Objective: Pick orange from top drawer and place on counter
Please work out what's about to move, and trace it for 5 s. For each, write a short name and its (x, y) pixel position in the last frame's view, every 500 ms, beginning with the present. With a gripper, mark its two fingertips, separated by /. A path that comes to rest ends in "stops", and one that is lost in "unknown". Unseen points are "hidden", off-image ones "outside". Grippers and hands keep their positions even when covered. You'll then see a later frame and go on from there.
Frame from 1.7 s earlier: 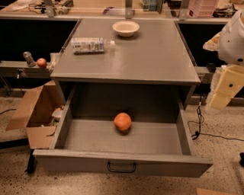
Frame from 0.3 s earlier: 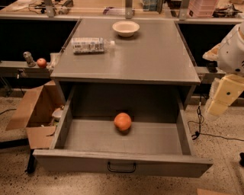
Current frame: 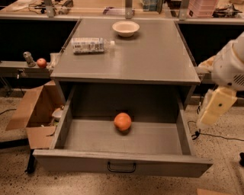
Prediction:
robot gripper: (201, 127)/(199, 66) (176, 140)/(179, 86) (168, 144)/(172, 92) (166, 146)/(170, 96) (158, 153)/(163, 109) (148, 143)/(156, 102) (139, 133)/(149, 95) (132, 136)/(142, 97) (124, 138)/(134, 100) (119, 140)/(129, 102) (115, 137)/(123, 109)

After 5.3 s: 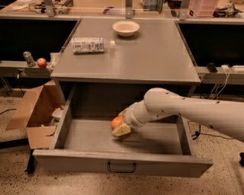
orange: (120, 125) (122, 125) (123, 124) (131, 115) (140, 114) (140, 110) (144, 97) (150, 81) (150, 79) (151, 63) (151, 48)
robot gripper: (113, 134)/(119, 115) (115, 136)/(122, 115) (117, 134)/(124, 114) (123, 126)/(128, 106) (132, 125)/(136, 104) (132, 122)/(136, 99) (136, 110)/(139, 86) (140, 95)/(144, 69) (140, 93)/(144, 67) (142, 75)/(147, 52) (141, 60)/(148, 39)

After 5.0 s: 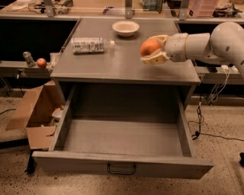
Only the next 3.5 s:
orange: (151, 48) (148, 46) (145, 47) (143, 48) (143, 49) (143, 49) (142, 51) (144, 51)
robot gripper: (141, 60)/(148, 39) (139, 55)/(148, 37) (136, 54)/(147, 39) (134, 55)/(145, 40) (133, 55)/(145, 41) (133, 57)/(145, 40) (132, 62)/(151, 37) (131, 61)/(151, 36)

